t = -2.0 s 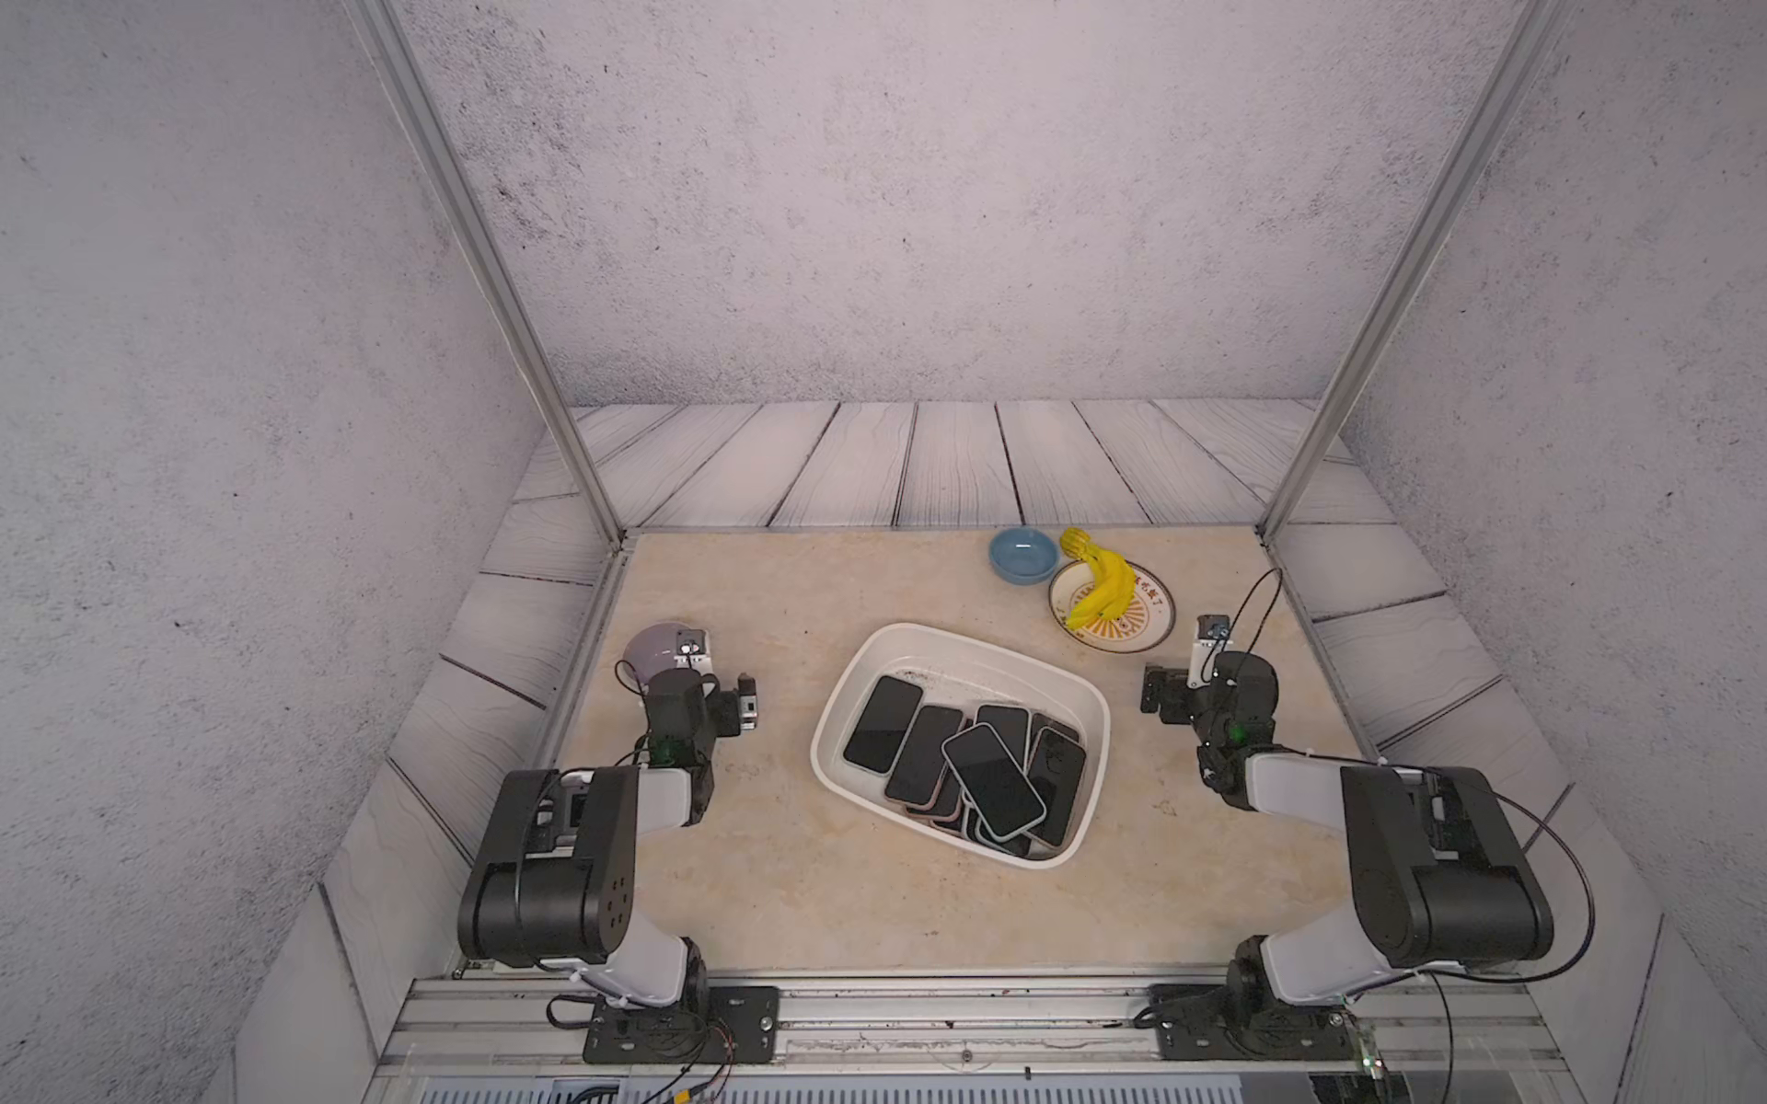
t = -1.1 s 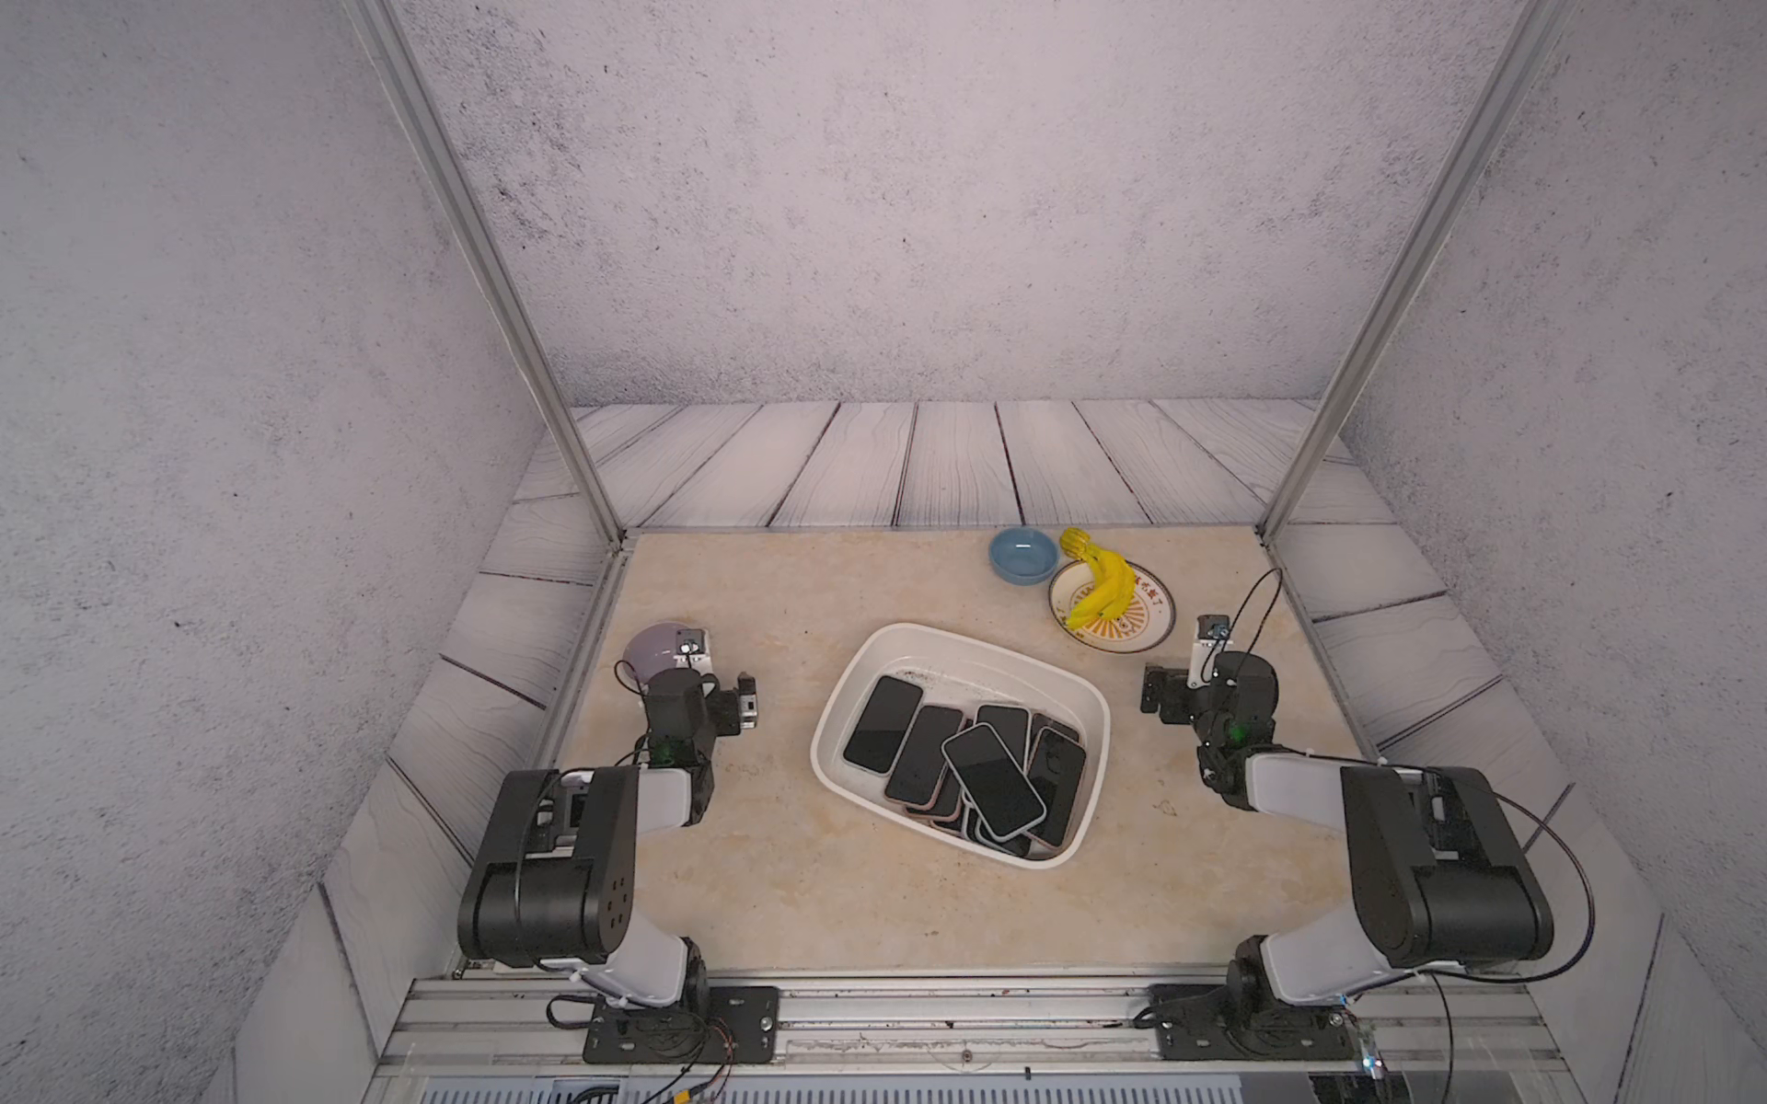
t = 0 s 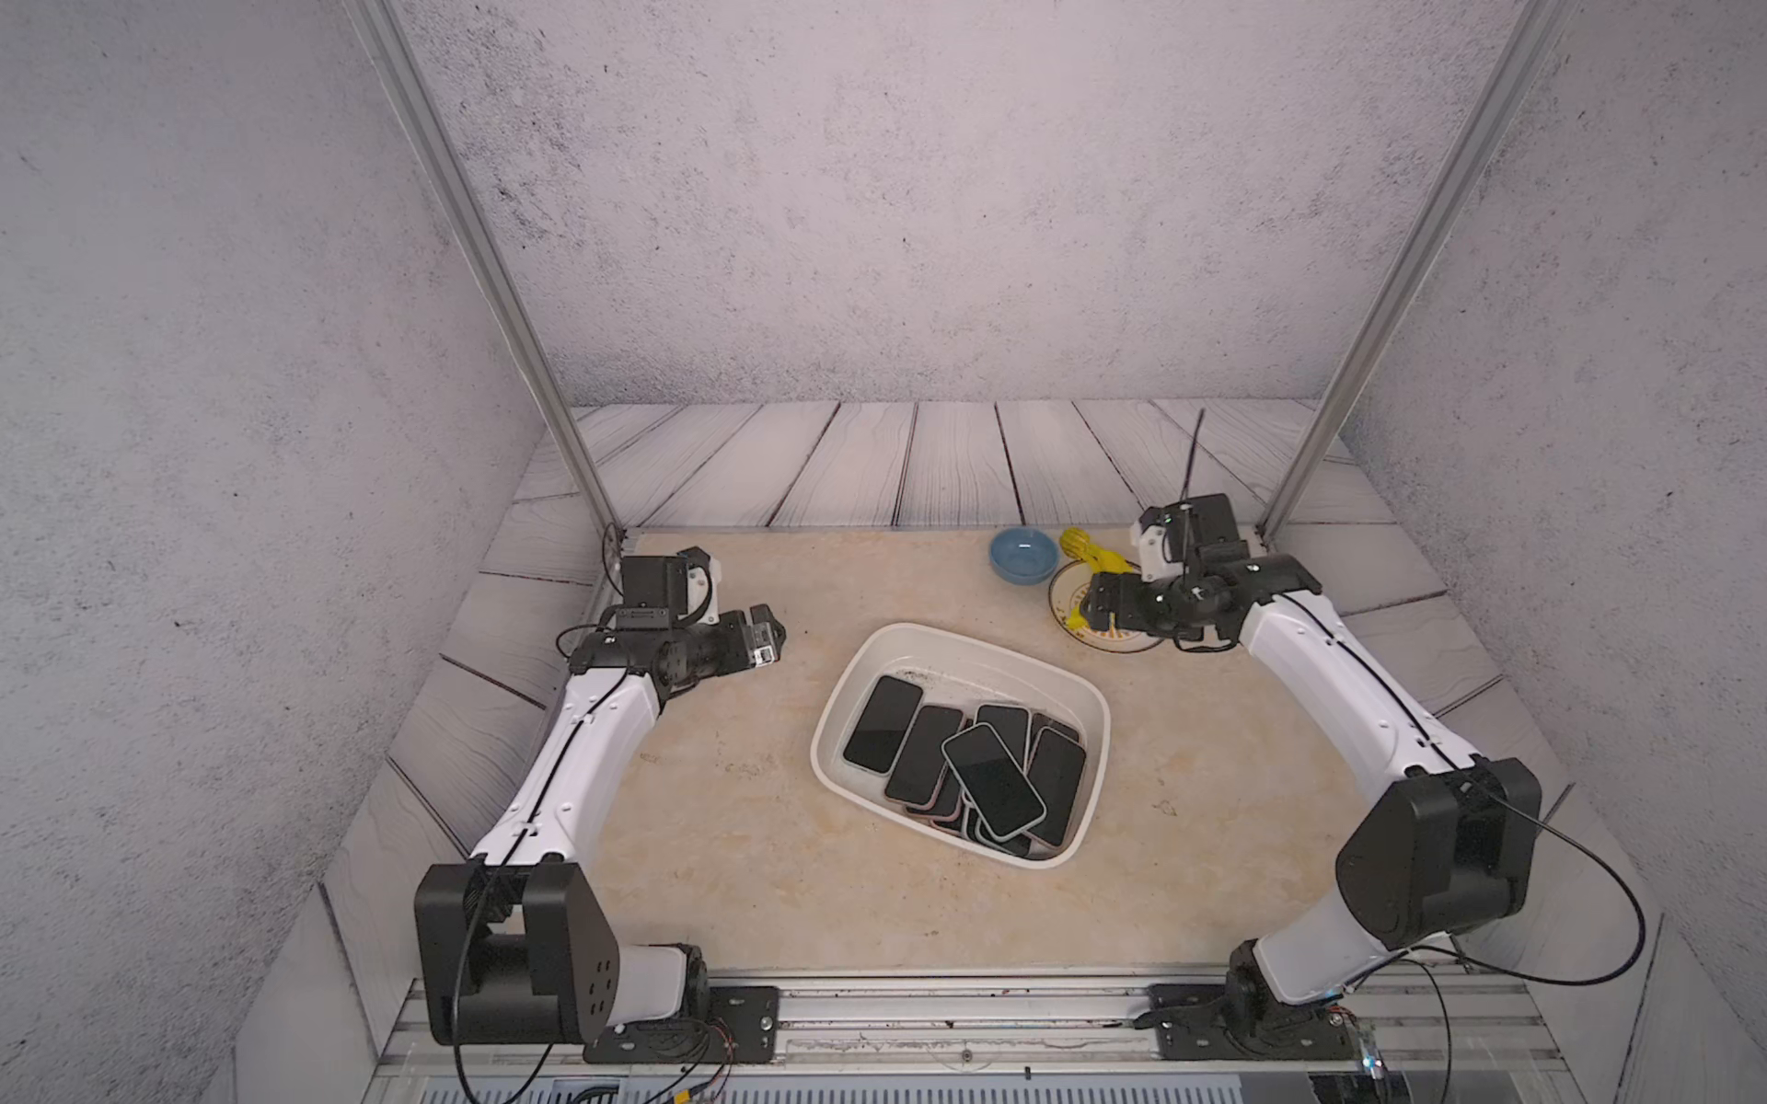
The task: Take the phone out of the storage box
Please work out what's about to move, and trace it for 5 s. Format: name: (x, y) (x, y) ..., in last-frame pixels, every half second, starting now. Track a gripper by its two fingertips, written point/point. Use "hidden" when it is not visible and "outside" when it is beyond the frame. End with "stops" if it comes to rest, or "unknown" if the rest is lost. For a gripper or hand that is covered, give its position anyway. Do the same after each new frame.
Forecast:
white storage box: (961, 742) (961, 742) (961, 742) (961, 742) (944, 729) (944, 678) stops
phone with light blue case: (994, 781) (994, 781) (994, 781) (994, 781) (986, 762) (983, 704) (983, 691) stops
phone with white case: (999, 748) (999, 748) (999, 748) (999, 748) (983, 731) (981, 683) stops
phone with pink case: (939, 770) (939, 770) (939, 770) (939, 770) (931, 759) (931, 706) stops
black phone: (883, 723) (883, 723) (883, 723) (883, 723) (864, 723) (866, 684) stops
dark phone with pale rim: (925, 756) (925, 756) (925, 756) (925, 756) (911, 748) (913, 700) stops
dark phone with pale rim: (1052, 787) (1052, 787) (1052, 787) (1052, 787) (1038, 756) (1031, 699) (1030, 685) stops
robot's left gripper: (721, 650)/(784, 633) (753, 725)/(819, 723) (766, 732)/(826, 735) (784, 732)/(827, 734) (814, 731)/(820, 731) (820, 689)/(826, 689) (808, 672)/(848, 671) (787, 740)/(850, 717) (784, 766)/(844, 738) stops
robot's right gripper: (1081, 610)/(1146, 618) (1103, 770)/(1172, 788) (1078, 769)/(1136, 790) (1075, 754)/(1104, 764) (1078, 723)/(1085, 725) (1065, 661)/(1071, 663) (1041, 616)/(1102, 625) (991, 668)/(1045, 647) (978, 721)/(1027, 683) (981, 726)/(1028, 686) (984, 730)/(1023, 698)

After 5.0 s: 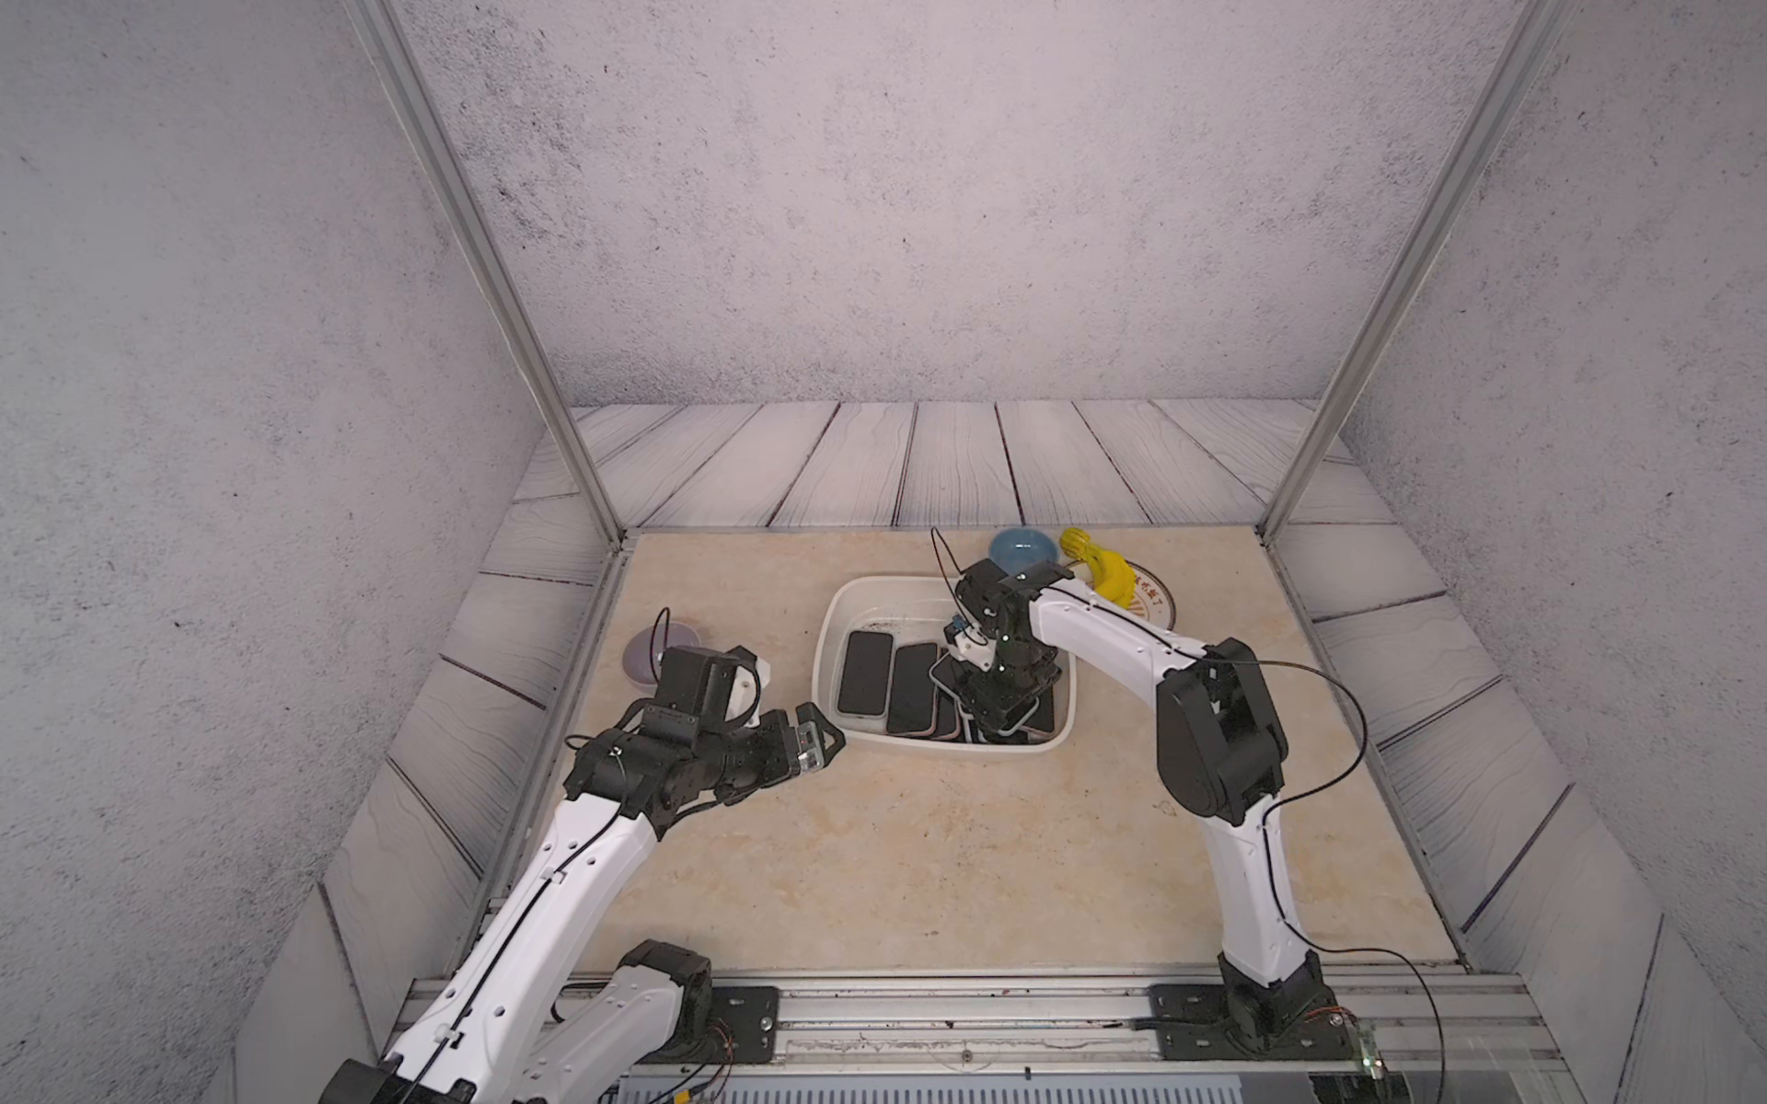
phone with light blue case: (983, 690) (990, 662) (1038, 705) (1051, 793) (1025, 820) (1010, 827) stops
robot's left gripper: (781, 766)/(842, 740) (783, 765)/(845, 738) (797, 758)/(855, 727) (810, 761)/(868, 730) (814, 765)/(872, 737) (816, 771)/(876, 743) (817, 772)/(877, 745) (817, 772)/(877, 745) (819, 749)/(879, 721) stops
robot's right gripper: (984, 730)/(1023, 698) (986, 709)/(1027, 680) (1024, 739)/(1080, 728) (1042, 845)/(1103, 839) (999, 860)/(1059, 855) (982, 865)/(1040, 861) (981, 867)/(1039, 863) (972, 867)/(1045, 860) (986, 761)/(1064, 752) (979, 694)/(1052, 684) (965, 714)/(1033, 698)

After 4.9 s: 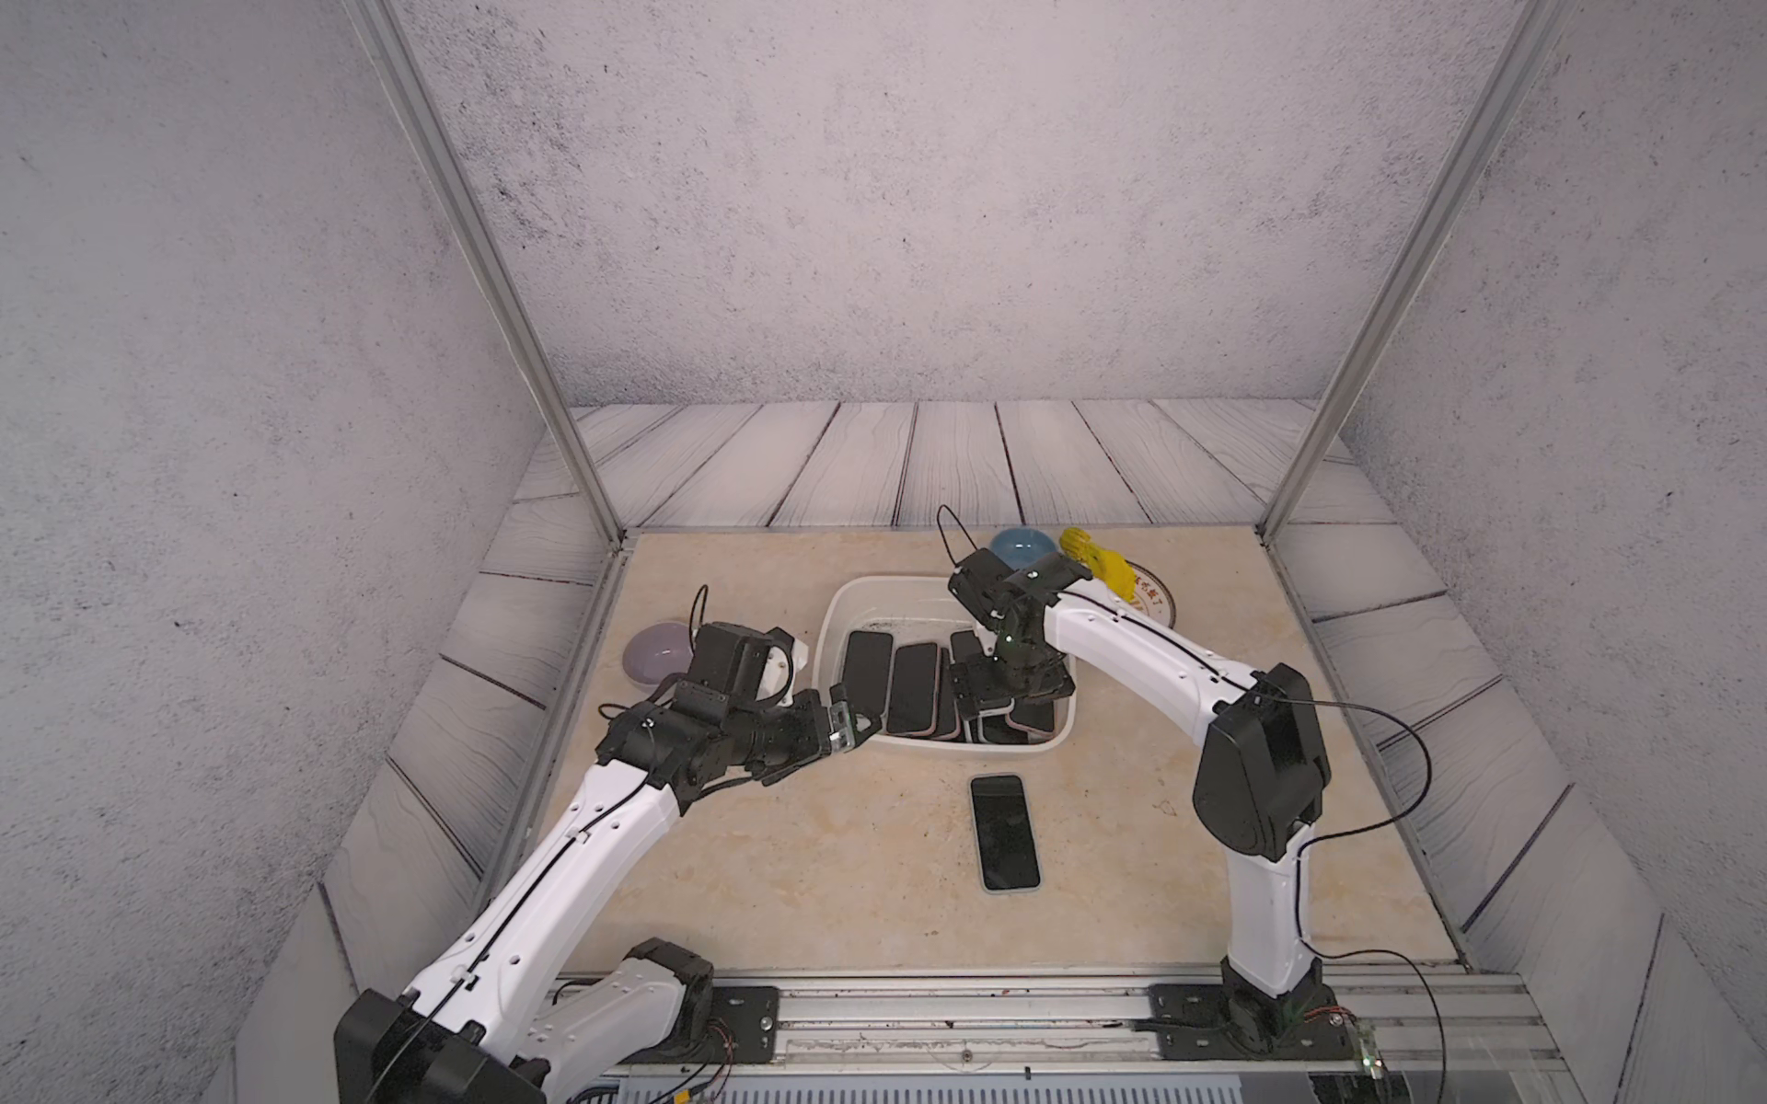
phone with white case: (980, 671) (980, 671) (980, 671) (983, 667) (997, 656) (1010, 678) (1005, 694) (984, 708) (960, 747) (935, 787) (903, 858)
robot's left gripper: (821, 750)/(879, 723) (817, 758)/(876, 732) (812, 764)/(874, 740) (808, 765)/(870, 741) (824, 752)/(881, 723) (877, 738)/(921, 695) (931, 720)/(966, 680) (969, 721)/(987, 702) (975, 711)/(981, 705) (925, 764)/(932, 761) (891, 842)/(898, 838)
robot's right gripper: (968, 715)/(1036, 699) (952, 708)/(1017, 691) (953, 711)/(1016, 694) (965, 710)/(1016, 695) (979, 684)/(1032, 671) (989, 722)/(1042, 709) (993, 736)/(1045, 727) (977, 754)/(1028, 748) (972, 764)/(1024, 759) (1015, 707)/(1081, 700) (1008, 708)/(1070, 704)

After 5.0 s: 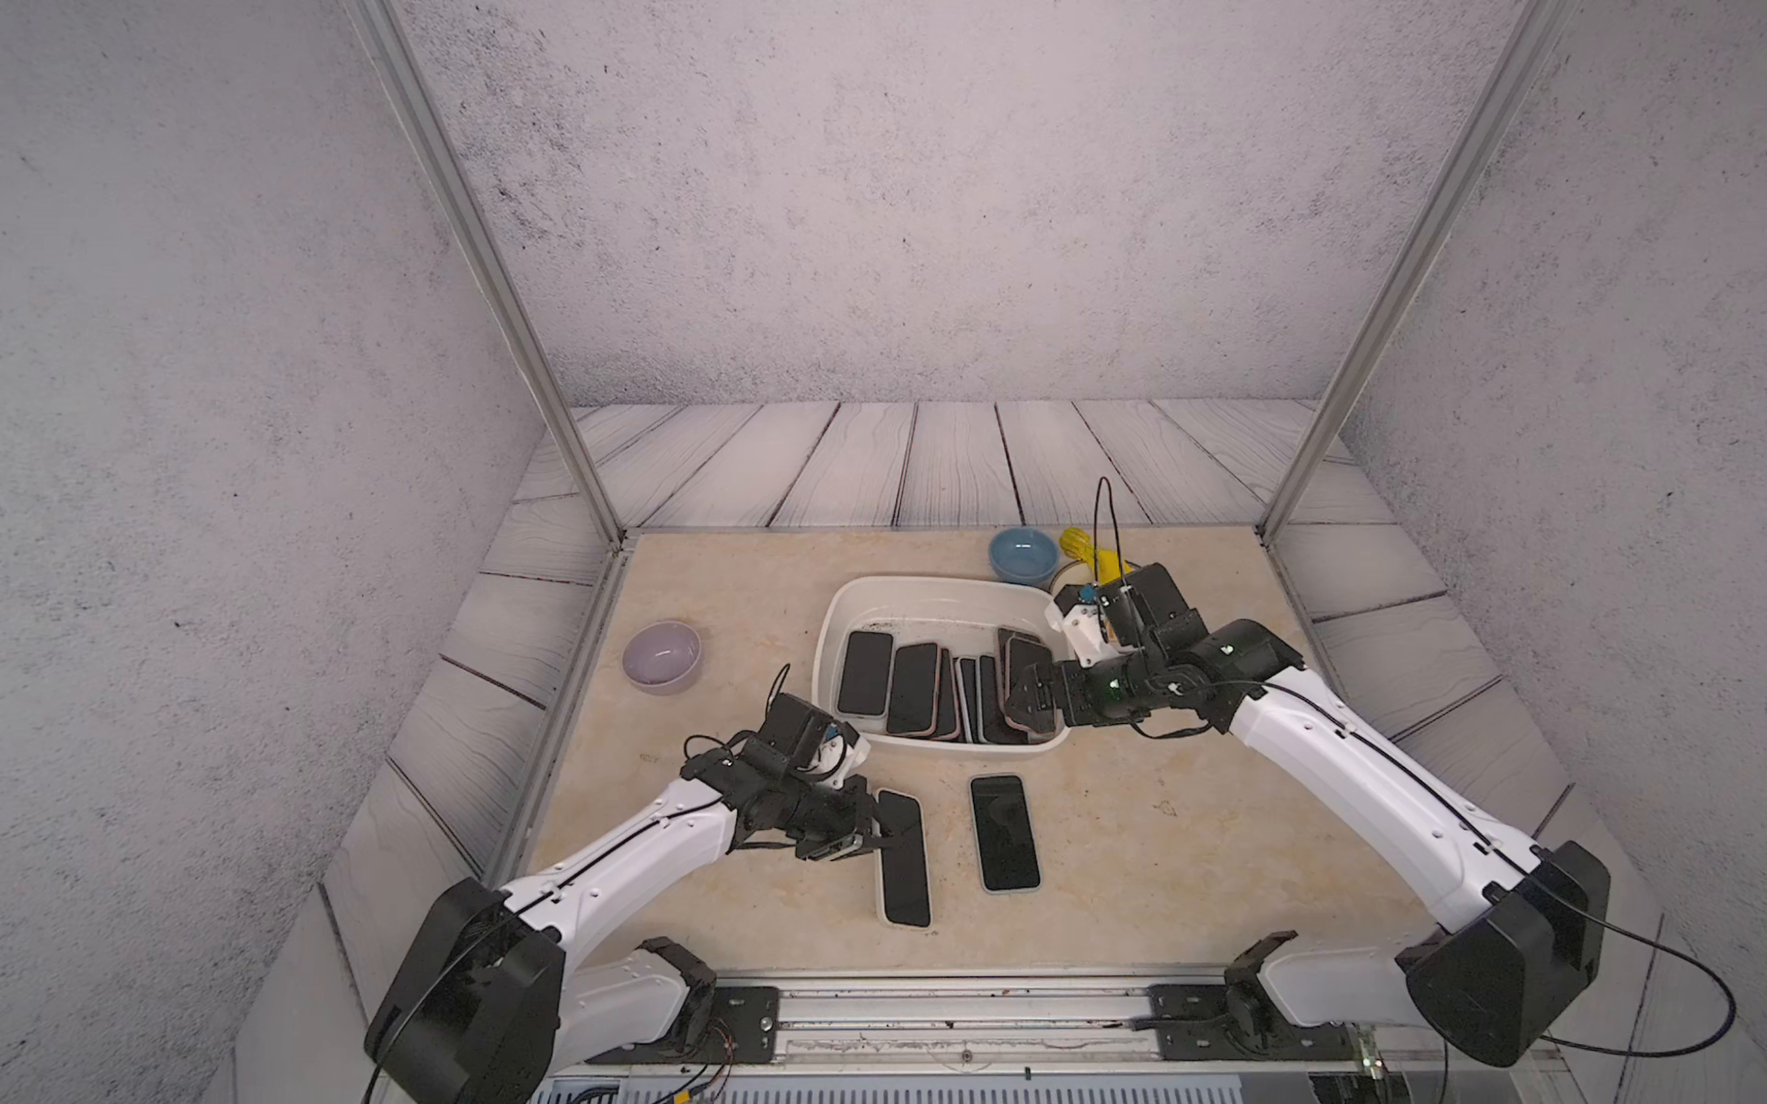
phone with white case: (903, 858) (914, 851) (928, 841) (941, 840) stops
robot's left gripper: (891, 842)/(898, 838) (905, 836)/(913, 832) (922, 825)/(930, 822) (936, 826)/(944, 822) (927, 838)/(960, 826) (919, 843)/(965, 825) (924, 845)/(981, 825) (903, 856)/(965, 838) (917, 855)/(979, 837) (902, 828)/(966, 812) (809, 783)/(870, 752)
robot's right gripper: (1008, 708)/(1070, 704) (1034, 696)/(1097, 690) (1038, 694)/(1102, 687) (1041, 700)/(1104, 695) (1040, 705)/(1104, 702) (1038, 710)/(1102, 707) (1037, 710)/(1101, 709) (1038, 711)/(1101, 710) (1039, 708)/(1104, 708) (1021, 696)/(1084, 699) (961, 671)/(998, 683)

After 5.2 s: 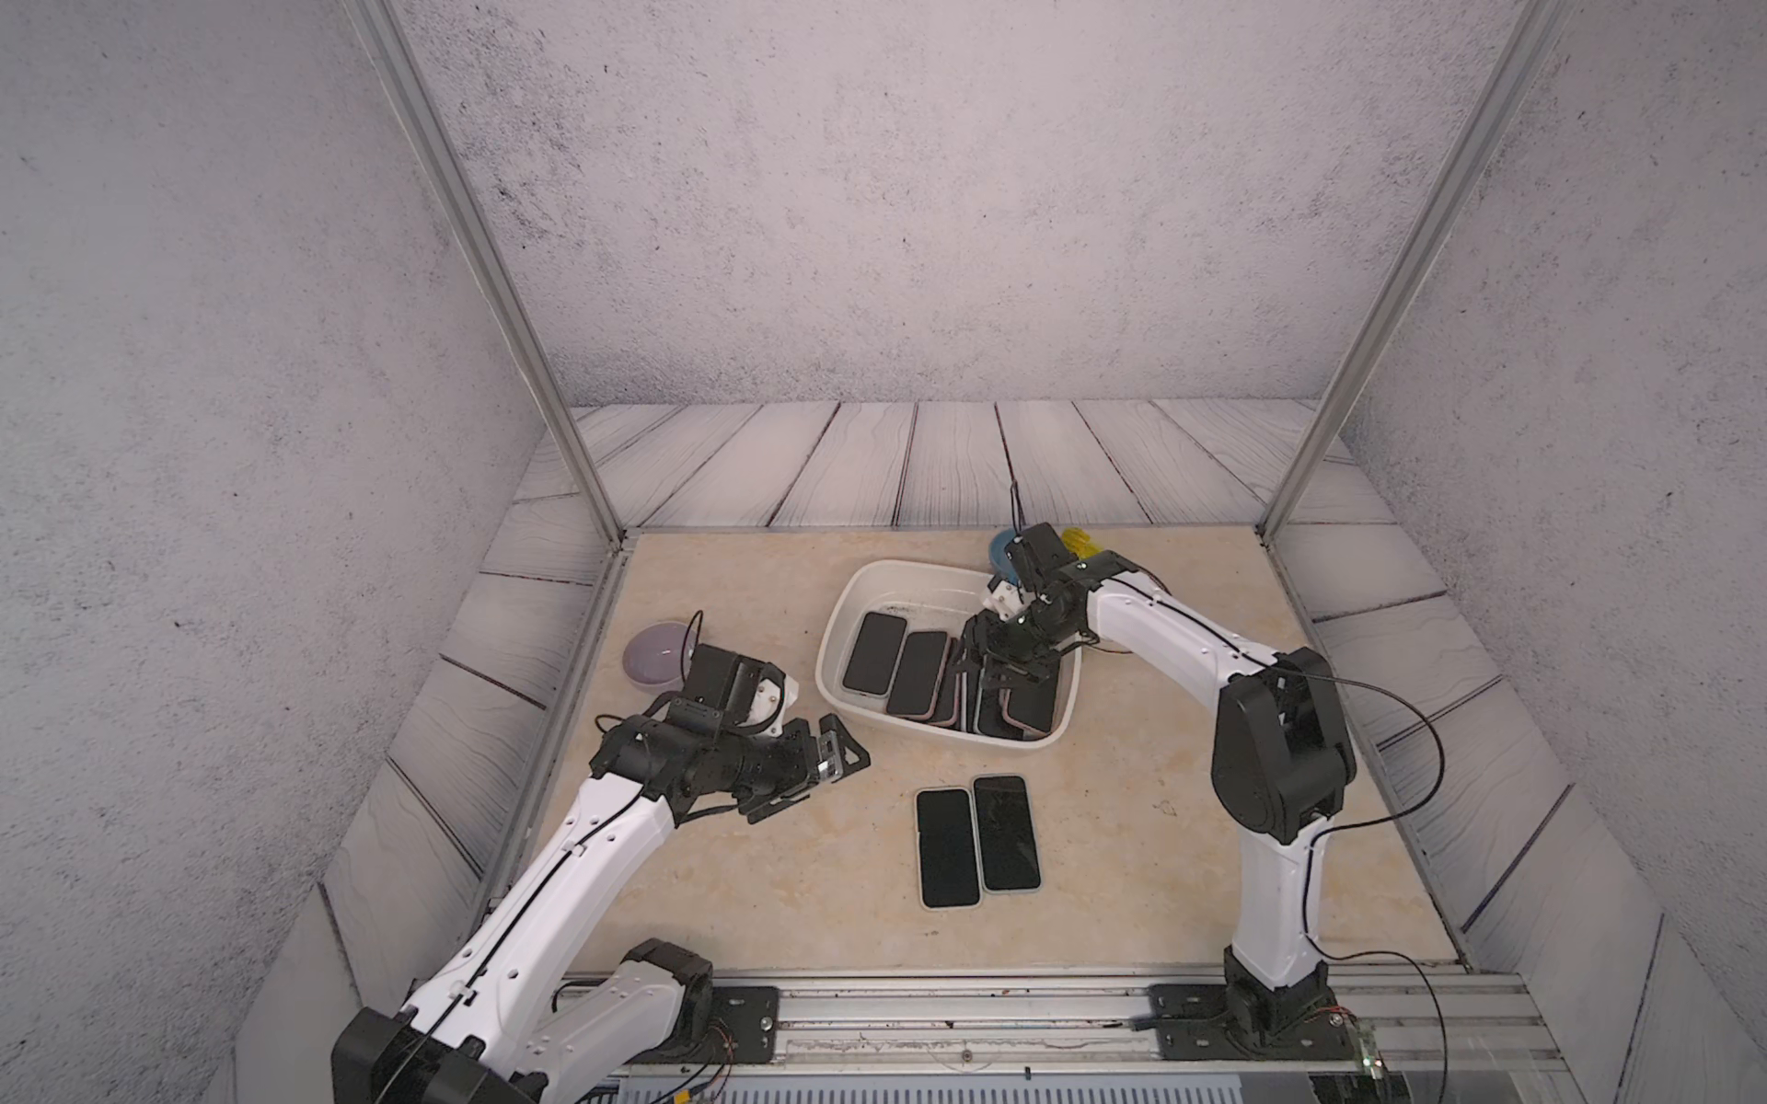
phone with pink case: (933, 679) (933, 679) (928, 677) (917, 670) (915, 665) (917, 663) (919, 657) (926, 648) (944, 632) (988, 643) (1003, 689)
robot's left gripper: (808, 791)/(867, 760) (806, 794)/(866, 762) (799, 805)/(859, 773) (790, 825)/(852, 792) (790, 826)/(853, 793) (788, 814)/(850, 781) (787, 816)/(849, 781) (785, 820)/(849, 785) (790, 812)/(853, 778) (823, 775)/(878, 740) (925, 710)/(963, 673)
robot's right gripper: (947, 671)/(981, 685) (926, 682)/(957, 697) (921, 684)/(953, 697) (912, 685)/(942, 699) (910, 675)/(938, 687) (925, 675)/(942, 683) (931, 674)/(939, 679) (934, 665)/(935, 665) (957, 634)/(958, 635) (1004, 637)/(1005, 637) (1014, 634)/(1015, 634)

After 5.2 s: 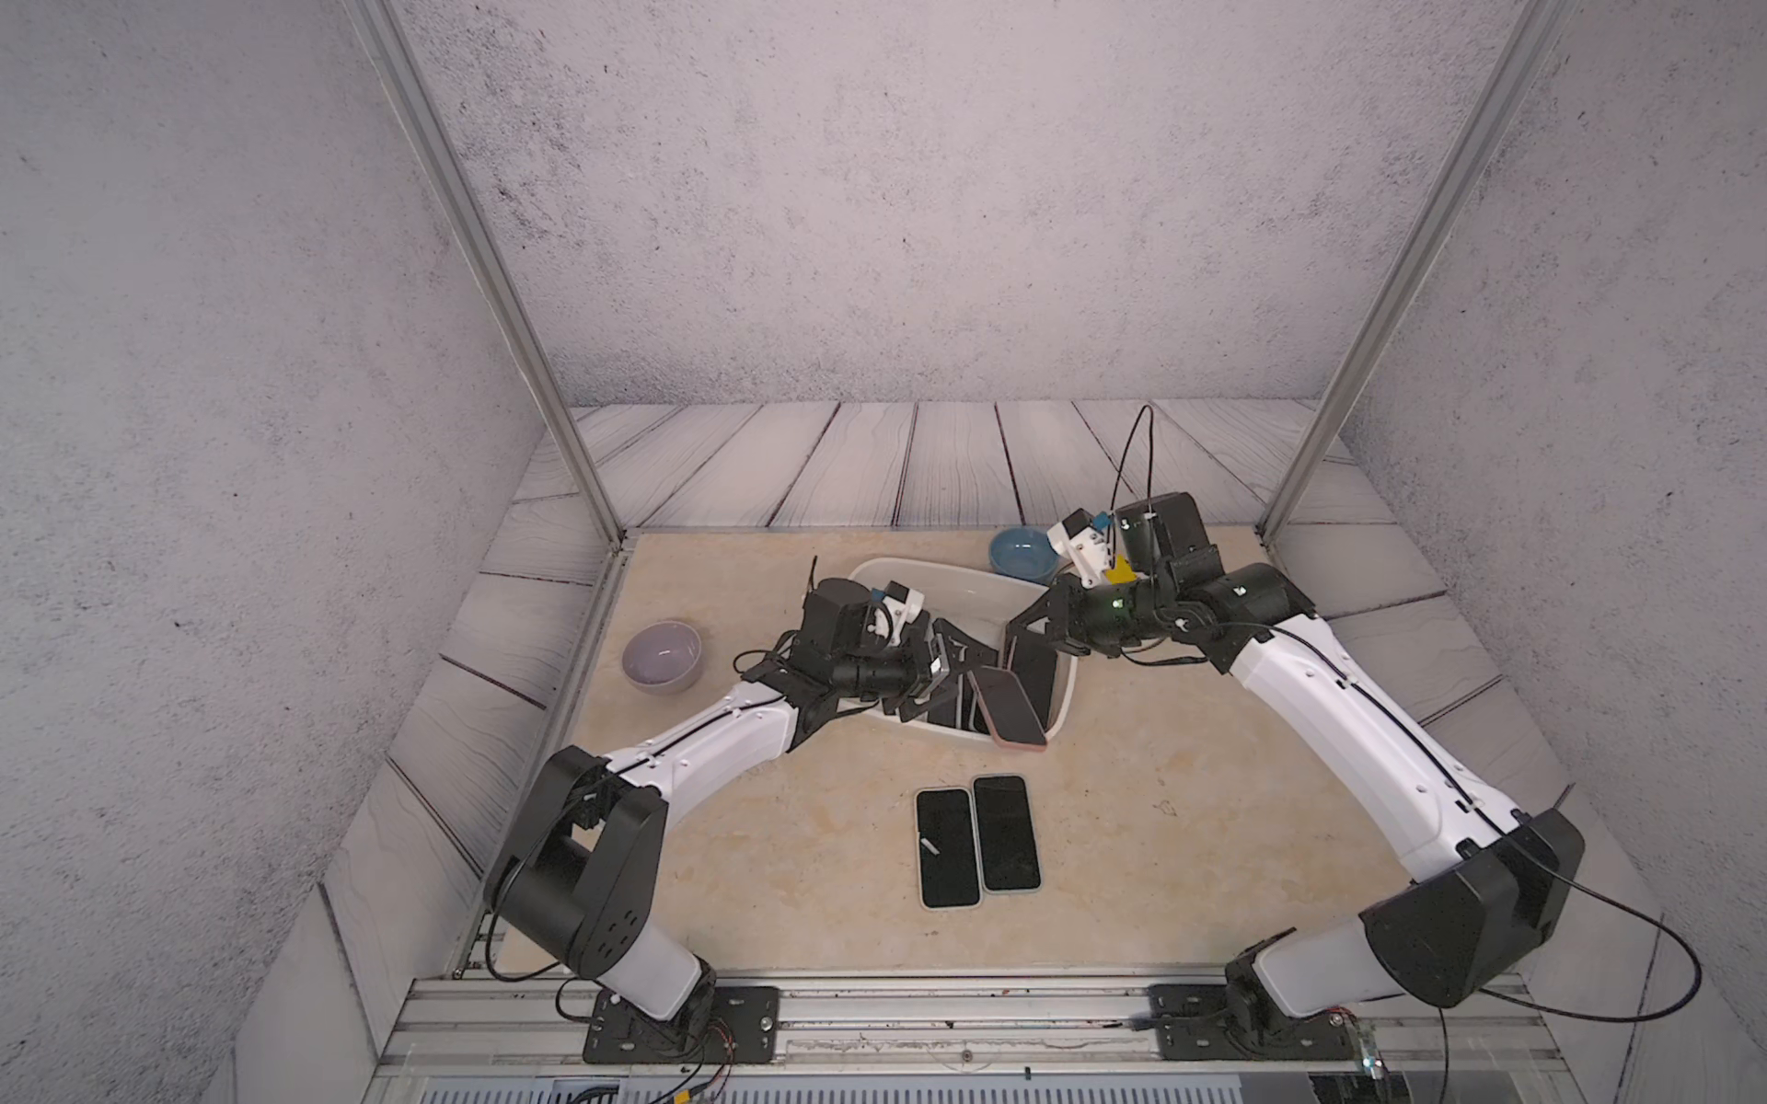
phone with pink case: (1008, 704) (1025, 681) (1027, 686) (1028, 687) (1029, 686) (1030, 685) (1037, 673) (1043, 664) (1065, 659) (1104, 716) (1121, 806)
robot's left gripper: (957, 687)/(992, 652) (924, 712)/(969, 682) (871, 751)/(925, 727) (853, 766)/(909, 745) (837, 780)/(895, 760) (838, 778)/(896, 757) (838, 781)/(895, 760) (835, 786)/(893, 764) (839, 788)/(897, 766) stops
robot's right gripper: (1012, 627)/(1013, 628) (1018, 688)/(1052, 697) (1011, 686)/(1054, 688) (980, 697)/(1027, 687) (1001, 705)/(1035, 692) (1027, 692)/(1051, 682) (1042, 685)/(1055, 681) (1045, 680)/(1055, 678) (1059, 652)/(1069, 650) (1125, 761)/(1137, 760) (1113, 852)/(1124, 850)

